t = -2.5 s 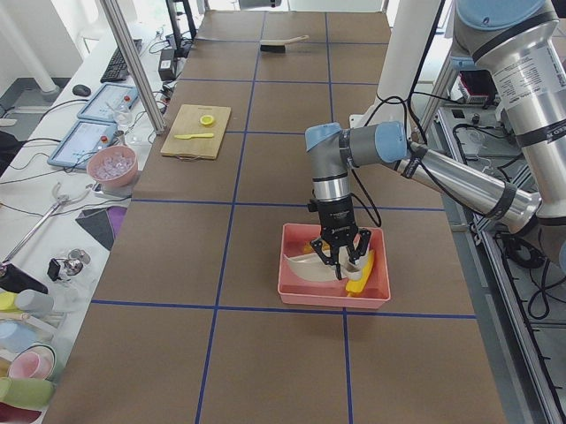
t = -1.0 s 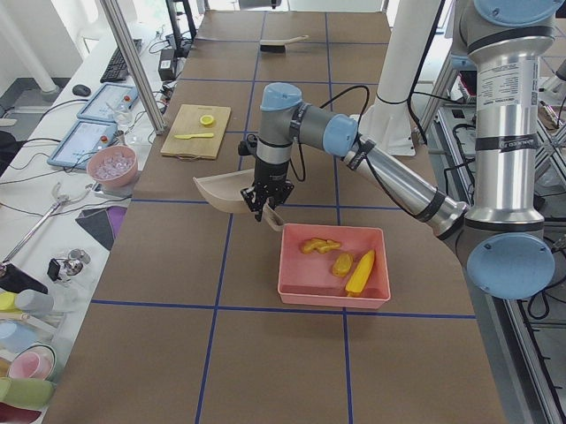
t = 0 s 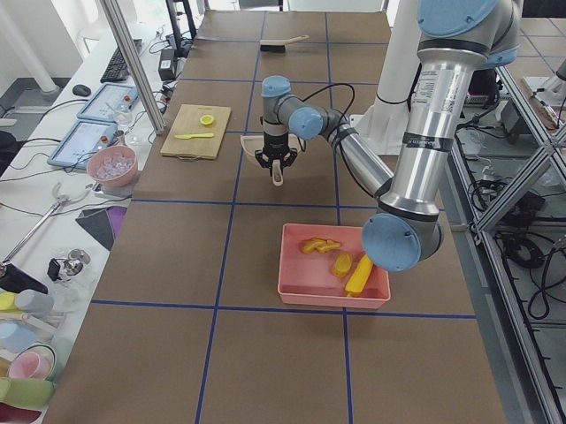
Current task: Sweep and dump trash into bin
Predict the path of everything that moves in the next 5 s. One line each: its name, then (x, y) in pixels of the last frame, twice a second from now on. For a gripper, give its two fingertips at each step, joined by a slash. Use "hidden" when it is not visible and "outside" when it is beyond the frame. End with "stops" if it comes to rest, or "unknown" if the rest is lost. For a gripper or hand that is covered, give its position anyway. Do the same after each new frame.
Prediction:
beige dustpan: (268, 155) (286, 162) (302, 168) (305, 172) (309, 175) (309, 179) (307, 182) stops
robot's left gripper: (272, 175)/(281, 175) (293, 178)/(301, 177) (306, 187)/(314, 186) (311, 191)/(319, 191) (311, 195)/(320, 195) (306, 193)/(314, 192) (303, 194)/(311, 193) (298, 192)/(317, 192) (296, 187)/(320, 187) (281, 179)/(306, 178) (253, 176)/(278, 170)

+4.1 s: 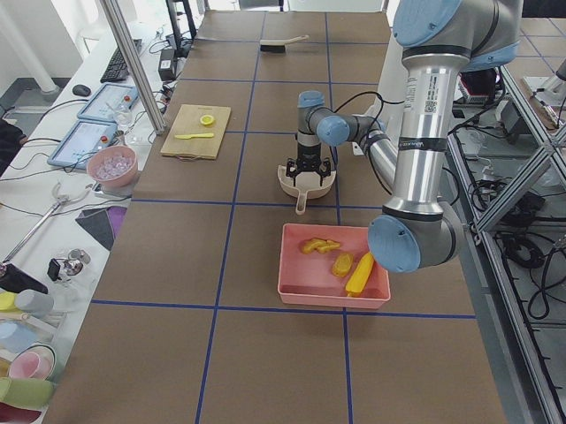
robot's left gripper: (295, 185)/(319, 185) (275, 178)/(300, 177) (248, 179)/(272, 171) (227, 221)/(245, 201) (251, 285)/(257, 254) (272, 312)/(273, 278) (269, 315)/(268, 281) (264, 320)/(261, 287) (261, 313)/(259, 280) (265, 316)/(263, 283) (268, 318)/(266, 285)

